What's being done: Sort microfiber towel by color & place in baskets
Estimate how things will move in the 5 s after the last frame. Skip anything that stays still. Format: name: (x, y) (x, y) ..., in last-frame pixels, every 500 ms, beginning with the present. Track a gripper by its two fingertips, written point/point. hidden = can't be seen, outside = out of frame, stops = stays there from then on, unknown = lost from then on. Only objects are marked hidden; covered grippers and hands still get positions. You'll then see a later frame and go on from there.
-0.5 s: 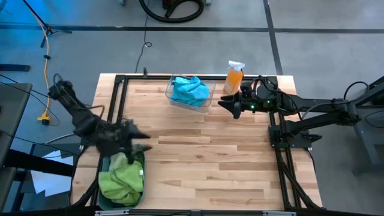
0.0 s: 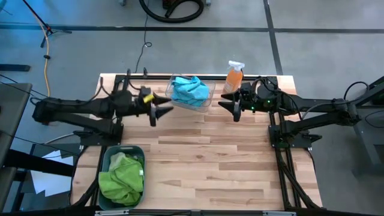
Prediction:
robot's left gripper: (172, 102)/(174, 109) (164, 87)/(166, 93) (162, 99)/(162, 99) (159, 103)/(159, 103) (158, 104)/(158, 104) (159, 104)/(159, 104) (158, 105)/(158, 105) (154, 106)/(154, 106) (151, 108)/(151, 108) stops
robot's right gripper: (218, 103)/(221, 97) (218, 96)/(222, 90) (219, 100)/(219, 99) (238, 104)/(238, 104) (240, 114)/(240, 114) (247, 119)/(247, 119) (244, 124)/(244, 124) (240, 127)/(240, 127) stops

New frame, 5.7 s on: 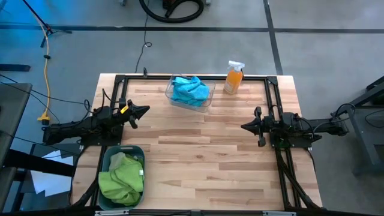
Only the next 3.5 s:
robot's left gripper: (150, 107)/(150, 107) (150, 107)/(150, 107) (151, 111)/(151, 111) (152, 126)/(152, 126) stops

